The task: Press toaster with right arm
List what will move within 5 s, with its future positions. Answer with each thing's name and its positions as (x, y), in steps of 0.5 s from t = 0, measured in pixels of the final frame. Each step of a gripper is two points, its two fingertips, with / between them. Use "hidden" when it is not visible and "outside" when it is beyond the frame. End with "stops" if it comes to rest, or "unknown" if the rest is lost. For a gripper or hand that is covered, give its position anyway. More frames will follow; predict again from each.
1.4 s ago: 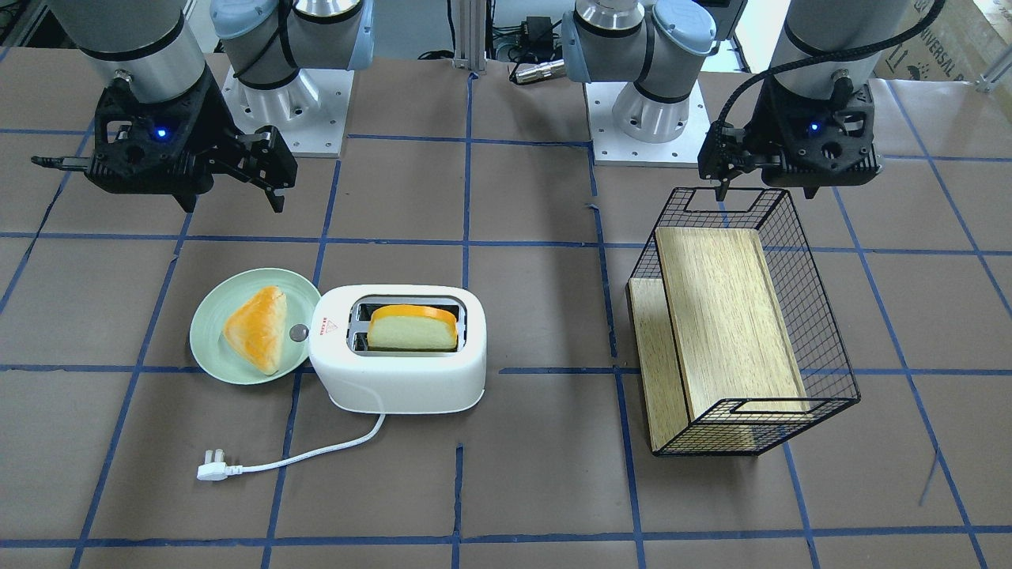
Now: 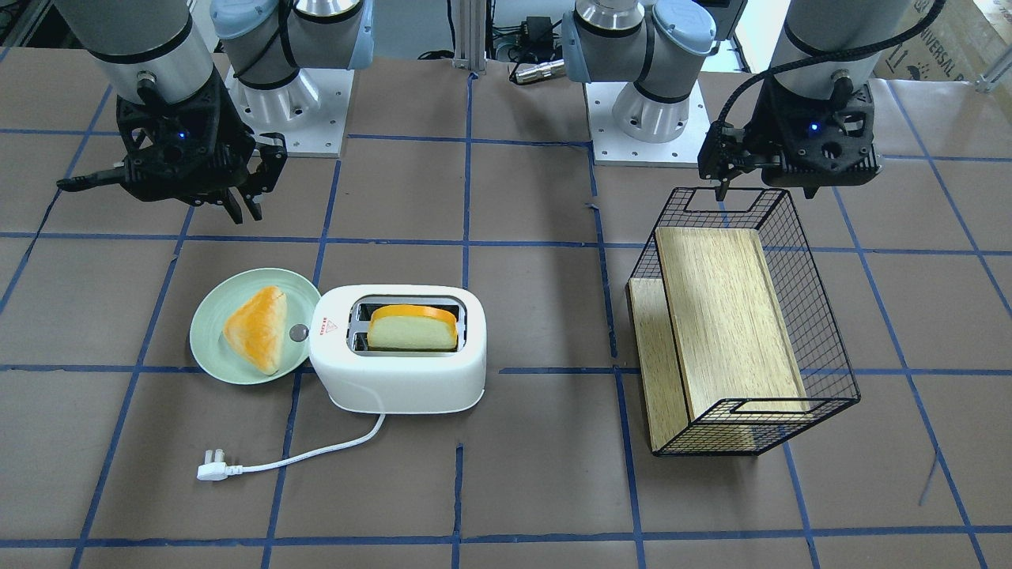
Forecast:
robot's right gripper: (264, 214)/(235, 219) (257, 244)/(257, 245) (258, 264)/(258, 264) (270, 297)/(270, 298) (281, 311)/(281, 311) (294, 329)/(294, 329) (297, 332)/(297, 332) (302, 336)/(302, 336) (303, 340)/(303, 340) stops

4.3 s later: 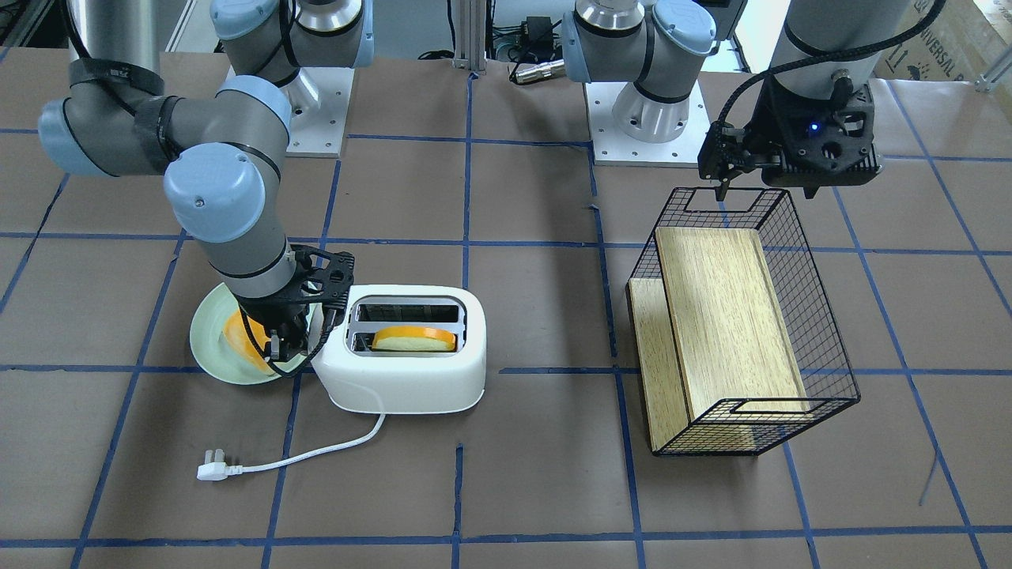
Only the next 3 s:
robot's right gripper: (304, 343)/(304, 343) (305, 345)/(305, 345) (291, 336)/(291, 336) (267, 300)/(266, 300) (257, 262)/(257, 262) (259, 245)/(257, 245) (267, 231)/(247, 233)

